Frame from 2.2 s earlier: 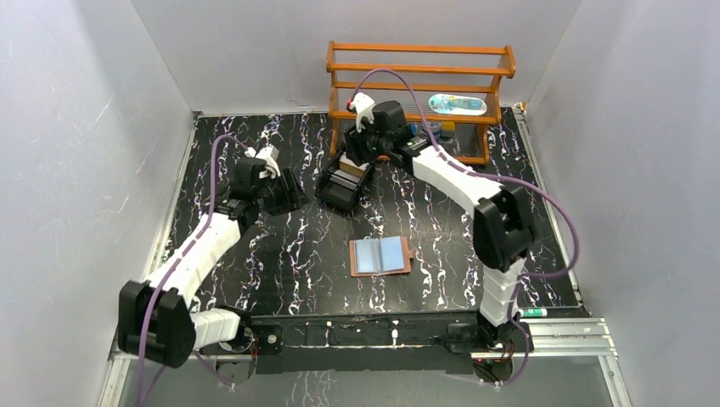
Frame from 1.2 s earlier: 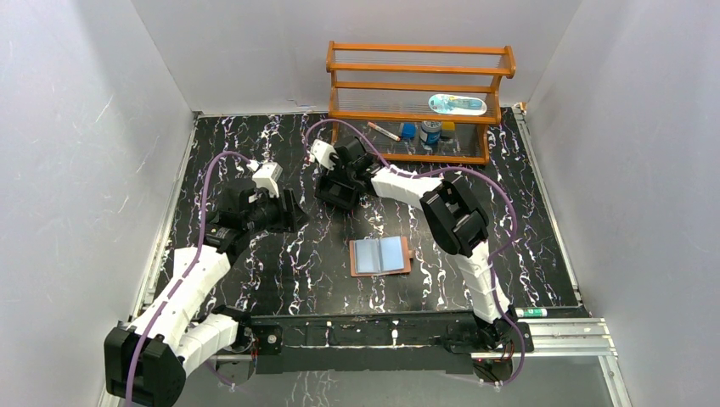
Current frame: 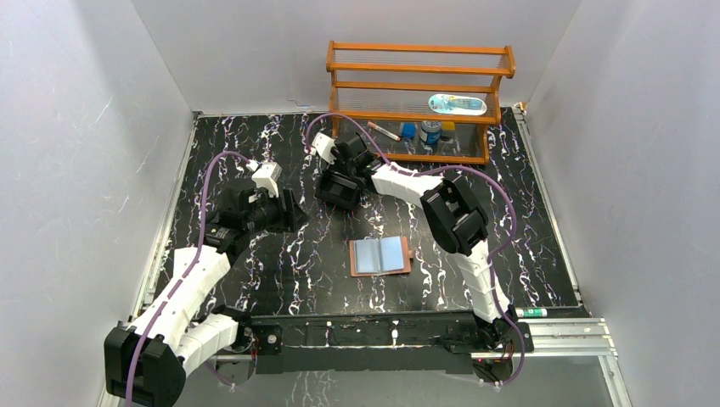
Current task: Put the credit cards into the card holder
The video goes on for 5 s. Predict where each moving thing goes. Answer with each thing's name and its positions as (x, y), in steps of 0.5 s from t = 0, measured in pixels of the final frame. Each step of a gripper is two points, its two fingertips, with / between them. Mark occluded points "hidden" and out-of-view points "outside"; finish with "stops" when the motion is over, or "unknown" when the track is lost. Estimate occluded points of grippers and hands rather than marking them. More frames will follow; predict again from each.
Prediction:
orange credit card: hidden hidden hidden (348, 170) (344, 187) (344, 192) (351, 206) (359, 223) (370, 243) (373, 249) (374, 253)
robot's left gripper: (293, 214)/(308, 216) (293, 214)/(307, 216) (293, 215)/(307, 216) (313, 210)/(323, 205) (325, 191)/(328, 187) (333, 190)/(334, 190) (338, 197)/(338, 197) (356, 226)/(356, 226) (366, 241)/(366, 241) (368, 247)/(368, 247) (369, 251)/(369, 251)
robot's right gripper: (349, 163)/(352, 158) (349, 160)/(350, 158) (347, 152)/(347, 152) (348, 171)/(348, 171) (349, 183)/(349, 183) (349, 186)/(349, 186) (355, 196)/(361, 196) (383, 221)/(393, 220) (391, 243)/(399, 242) (396, 253)/(403, 252) (397, 253)/(403, 252)

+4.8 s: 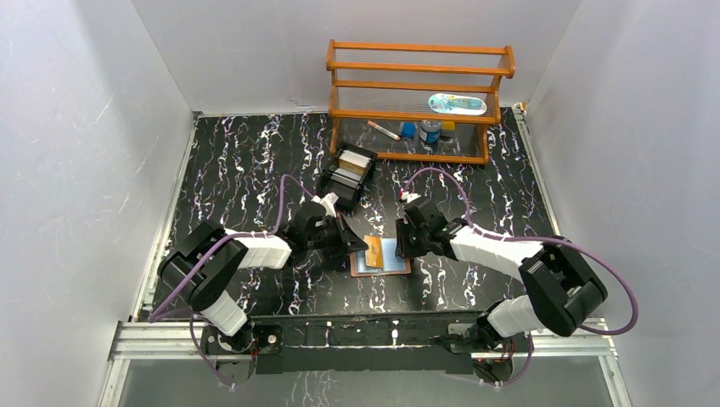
orange credit card: (374, 252) (374, 254) (375, 256) (375, 257) (375, 257) (375, 257) (377, 256) (379, 255) (381, 254) (386, 254) (390, 254)
robot's left gripper: (368, 247)/(368, 247) (369, 251)/(369, 251) (366, 253)/(366, 253) (366, 253)/(366, 253) (365, 254)/(365, 254) (367, 255)/(367, 255) (373, 252)/(373, 252) (372, 249)/(377, 248) (376, 251)/(383, 250) (381, 252)/(388, 250) (383, 254)/(390, 252)

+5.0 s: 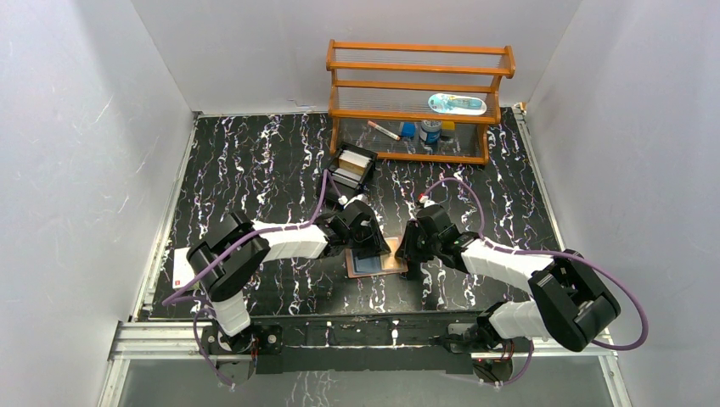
robot's left gripper: (383, 253)/(390, 251) (376, 250)/(387, 248) (335, 231)/(354, 229) (305, 226)/(334, 235) (285, 225)/(316, 236) (276, 221)/(308, 231) stops
robot's right gripper: (396, 254)/(402, 255) (395, 243)/(406, 244) (369, 183)/(382, 180) (351, 163)/(362, 154) (354, 170)/(365, 157) (351, 169)/(359, 156) (352, 163)/(357, 156) (352, 160)/(353, 159) stops

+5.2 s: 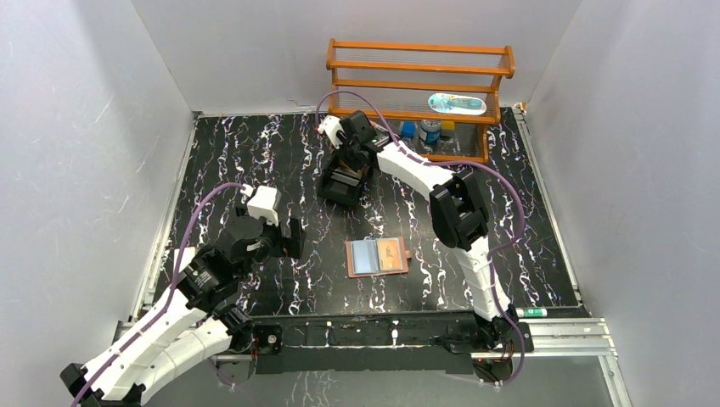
orange credit card: (352, 166) (352, 166) (352, 166) (352, 165) (352, 165) (352, 165) (351, 160) (360, 176) (378, 211) (381, 234) (381, 247)
robot's left gripper: (273, 222)/(306, 231) (274, 223)/(307, 232) (275, 223)/(308, 232) (276, 223)/(308, 232) (276, 223)/(309, 232) (276, 223)/(309, 232) (277, 223)/(309, 232) (288, 232)/(316, 238) (336, 247)/(340, 248) (351, 254)/(351, 254) (354, 260)/(354, 260)
robot's right gripper: (352, 161)/(352, 161) (353, 159)/(353, 159) (354, 157)/(355, 155) (354, 157)/(354, 156) (354, 155)/(354, 155) (355, 155)/(356, 154) (354, 155)/(354, 155) (369, 168)/(369, 168) (385, 219)/(385, 219) (385, 237)/(385, 237) (387, 247)/(387, 247)

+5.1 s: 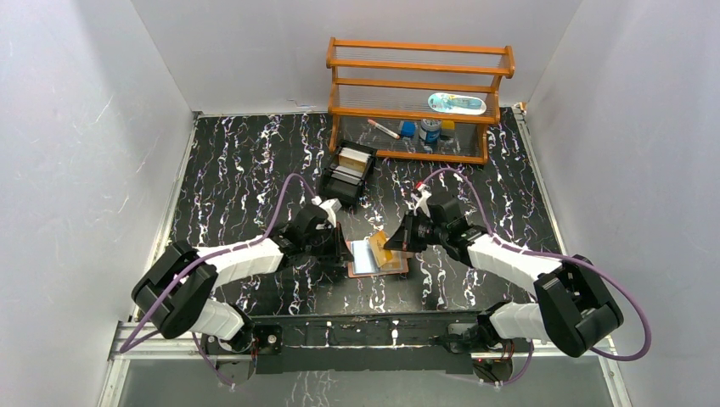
orange credit card: (381, 248) (384, 251) (385, 252) (384, 251) (383, 251) (381, 251) (379, 252) (371, 254) (365, 255) stops
robot's left gripper: (354, 259)/(354, 259) (352, 264)/(352, 264) (351, 266)/(352, 266) (352, 265)/(352, 265) (352, 266)/(352, 266) (352, 266)/(352, 266) (352, 266)/(352, 266) (352, 266)/(352, 266) (352, 266)/(352, 266) (341, 263)/(349, 262) (335, 261)/(352, 259)
robot's right gripper: (386, 245)/(386, 245) (389, 246)/(389, 246) (389, 251)/(389, 251) (387, 250)/(387, 250) (385, 248)/(385, 248) (382, 249)/(390, 251) (382, 245)/(394, 247) (365, 252)/(377, 252) (360, 255)/(372, 254) (380, 241)/(397, 239) (398, 240)/(413, 237)

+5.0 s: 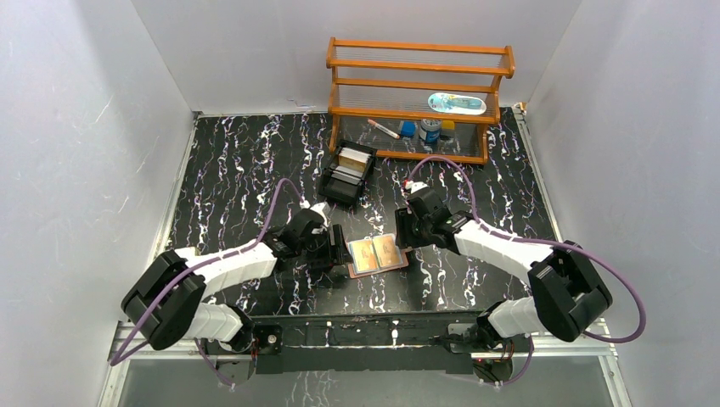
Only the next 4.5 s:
robot's left gripper: (334, 262)/(352, 260) (339, 255)/(357, 253) (341, 253)/(359, 251) (342, 253)/(360, 250) (348, 252)/(365, 249) (374, 244)/(386, 241) (382, 243)/(393, 242) (382, 241)/(383, 241) (381, 244)/(383, 244) (383, 247)/(386, 247)

